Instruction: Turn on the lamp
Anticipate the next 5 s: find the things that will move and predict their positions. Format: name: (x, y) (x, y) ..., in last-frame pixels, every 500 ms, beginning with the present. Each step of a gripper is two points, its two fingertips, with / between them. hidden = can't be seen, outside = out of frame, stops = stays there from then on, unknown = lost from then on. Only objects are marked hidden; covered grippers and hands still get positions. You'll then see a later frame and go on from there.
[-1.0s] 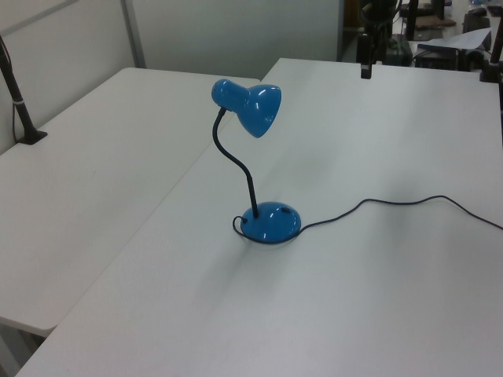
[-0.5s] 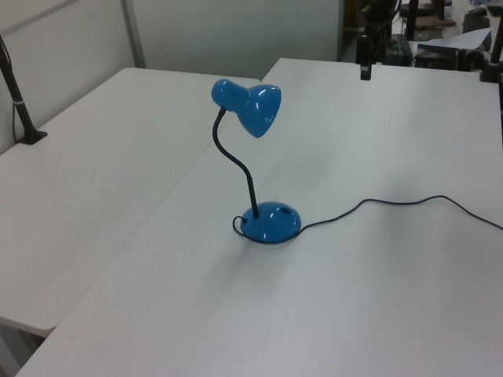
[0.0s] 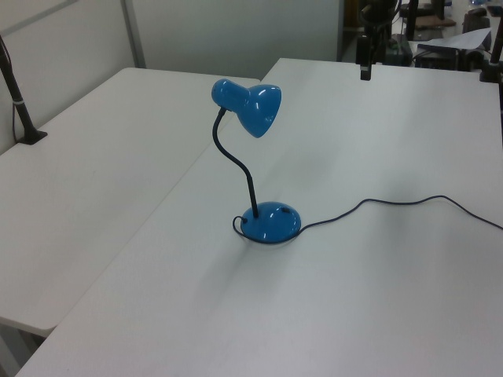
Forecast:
gripper: (380, 63)/(366, 79) (375, 75)/(370, 81) (372, 79)/(372, 79) (352, 108)/(352, 108) (320, 160)/(320, 160) (298, 193)/(298, 193) (287, 202)/(287, 203) (283, 209)/(283, 210) (282, 207)/(283, 207) (340, 158)/(340, 159) (370, 95)/(368, 101)

